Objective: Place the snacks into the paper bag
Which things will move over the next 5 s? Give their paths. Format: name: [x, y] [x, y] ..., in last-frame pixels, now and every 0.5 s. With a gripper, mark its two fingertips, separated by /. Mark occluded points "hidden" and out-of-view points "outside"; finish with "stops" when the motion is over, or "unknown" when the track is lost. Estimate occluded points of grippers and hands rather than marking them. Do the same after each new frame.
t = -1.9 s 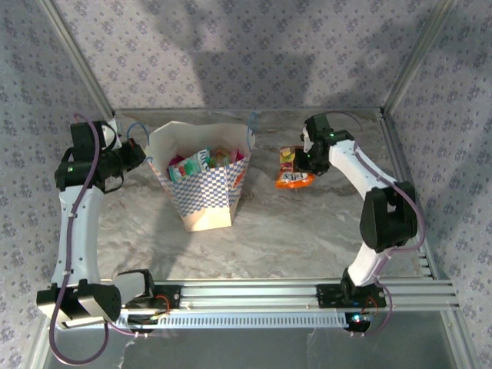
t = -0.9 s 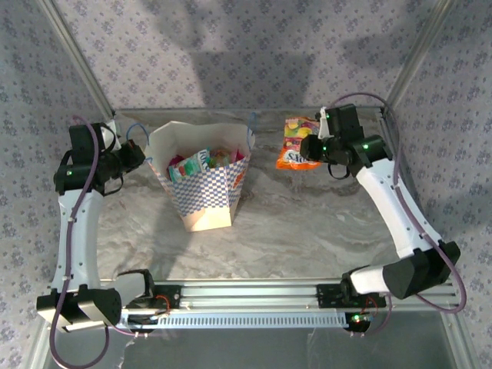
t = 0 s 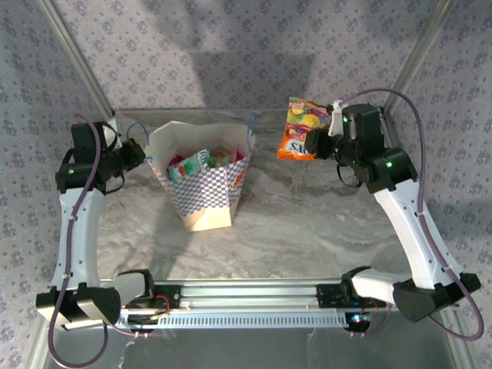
orange candy packet: [304, 129] [277, 121] [243, 115] [217, 119] [207, 122] [207, 125] [206, 133] [203, 145] [201, 156] stops
robot's right gripper: [308, 138]/[314, 138] [283, 129]/[290, 128] [246, 121]/[253, 118] [220, 123]/[226, 119] [216, 126]/[222, 122] [215, 130]/[221, 127] [212, 137]/[217, 135] [203, 139]/[211, 136] [208, 140]/[222, 134] [242, 136]/[261, 127] [244, 128]/[264, 123]

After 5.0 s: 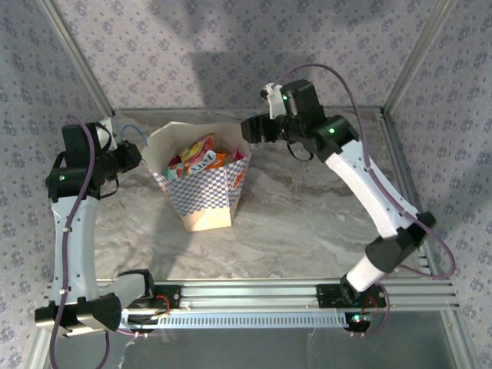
orange candy packet: [201, 156] [201, 156] [204, 155] [213, 153] [228, 154] stops
blue checkered paper bag: [202, 172] [202, 172] [206, 172] [215, 171] [227, 171] stops
robot's left gripper: [134, 154]/[137, 152] [134, 154]/[137, 152] [145, 150]/[148, 149] [157, 144]/[159, 143] [154, 144]/[163, 141] [145, 146]/[159, 142] [113, 167]/[132, 162] [107, 199]/[123, 190] [116, 190]/[132, 183] [130, 179]/[148, 174] [138, 181]/[157, 178]
robot's right gripper: [243, 128]/[264, 123] [237, 122]/[241, 122] [255, 119]/[256, 118] [277, 118]/[278, 118] [280, 117]/[294, 116] [292, 124]/[317, 122] [315, 141]/[344, 143] [335, 167]/[362, 174] [340, 175]/[366, 184] [338, 175]/[365, 181] [331, 173]/[358, 176]

